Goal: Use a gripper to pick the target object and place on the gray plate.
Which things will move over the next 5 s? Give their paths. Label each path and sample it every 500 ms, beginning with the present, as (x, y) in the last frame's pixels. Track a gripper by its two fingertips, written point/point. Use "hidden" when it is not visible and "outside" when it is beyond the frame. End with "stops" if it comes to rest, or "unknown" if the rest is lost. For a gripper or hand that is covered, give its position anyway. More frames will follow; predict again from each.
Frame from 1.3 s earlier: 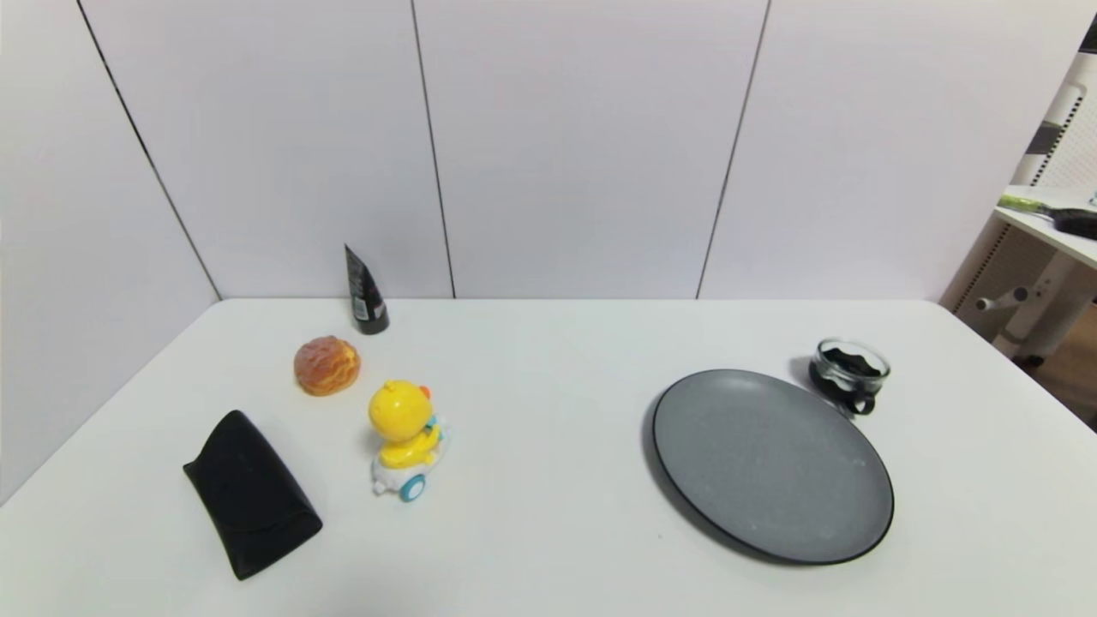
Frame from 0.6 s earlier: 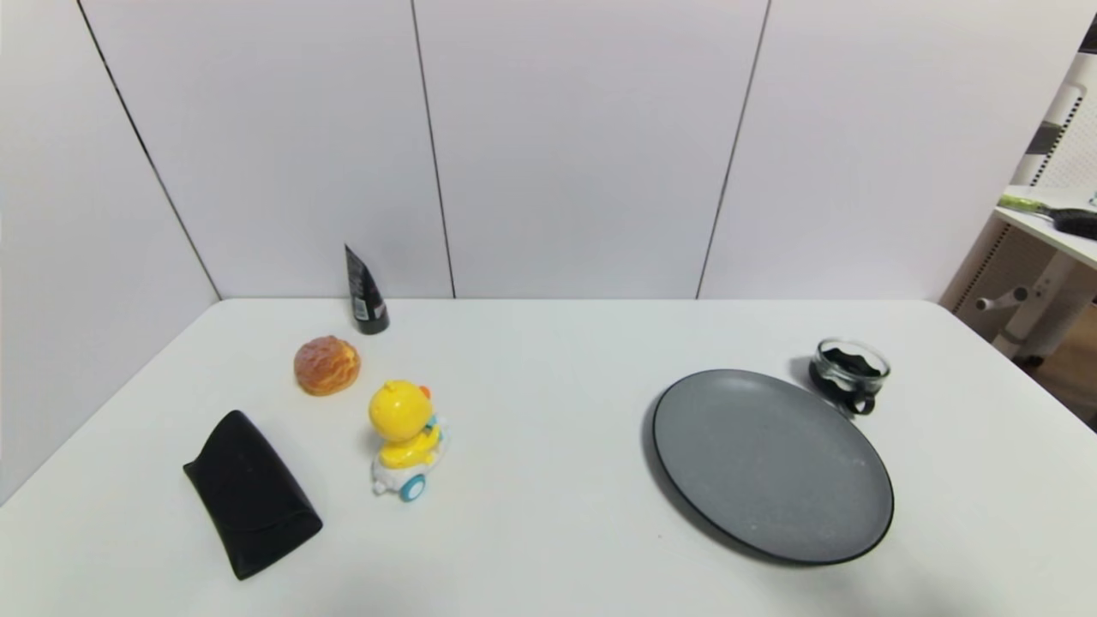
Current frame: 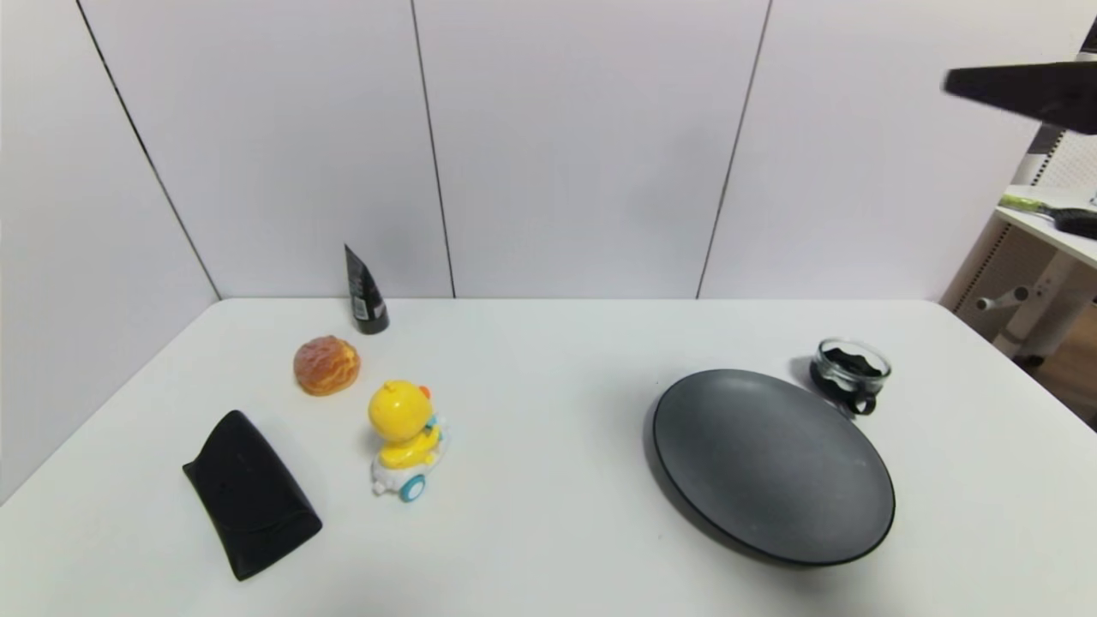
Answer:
yellow duck toy on wheels: (406, 440) (406, 440) (406, 440) (406, 440) (406, 440) (406, 440) (405, 440) (415, 419) (420, 408) (404, 384) (460, 323)
robot's right gripper: (993, 54)/outside (556, 245)/(634, 188) (352, 404)/(442, 318) (329, 408)/(417, 344) (347, 435)/(425, 374) (352, 454)/(424, 395) (350, 444)/(420, 389) (357, 425)/(423, 376) (372, 409)/(420, 374) (391, 378)/(403, 371) (413, 316)/(426, 309)

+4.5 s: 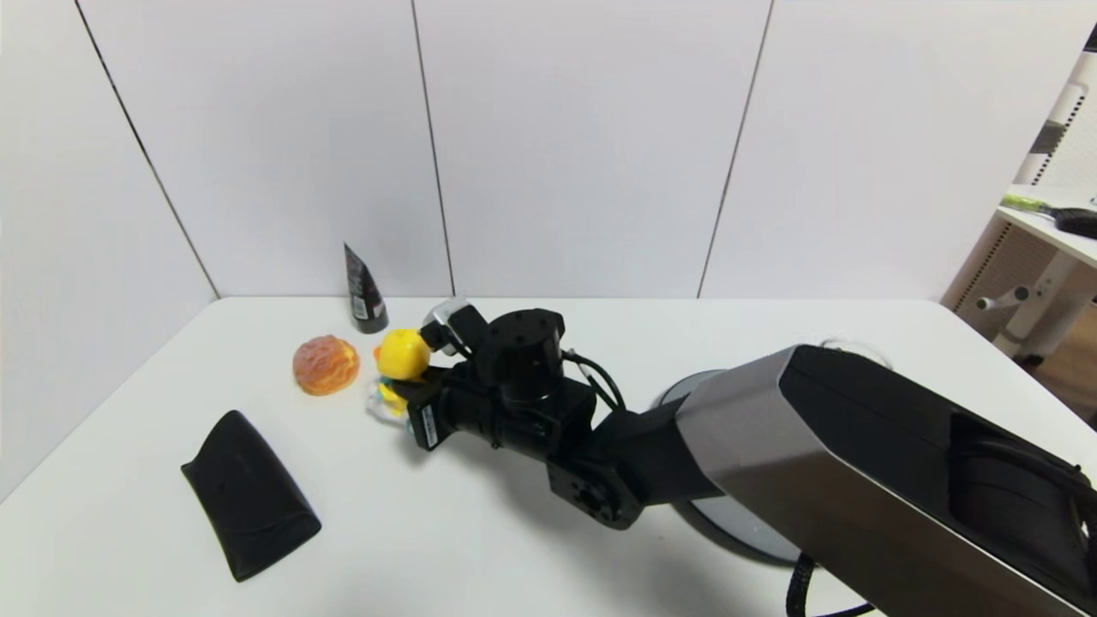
yellow duck toy on wheels: (403, 382) (464, 319) (664, 324) (801, 396) (803, 432) (763, 415) (729, 402) stops
robot's right gripper: (391, 376)/(403, 369) (420, 311)/(433, 304) (655, 288)/(666, 280) (814, 409)/(823, 400) (784, 409)/(794, 401) (763, 403)/(779, 391) (759, 392)/(800, 361) (847, 342)/(899, 287) (1019, 457)/outside outside outside

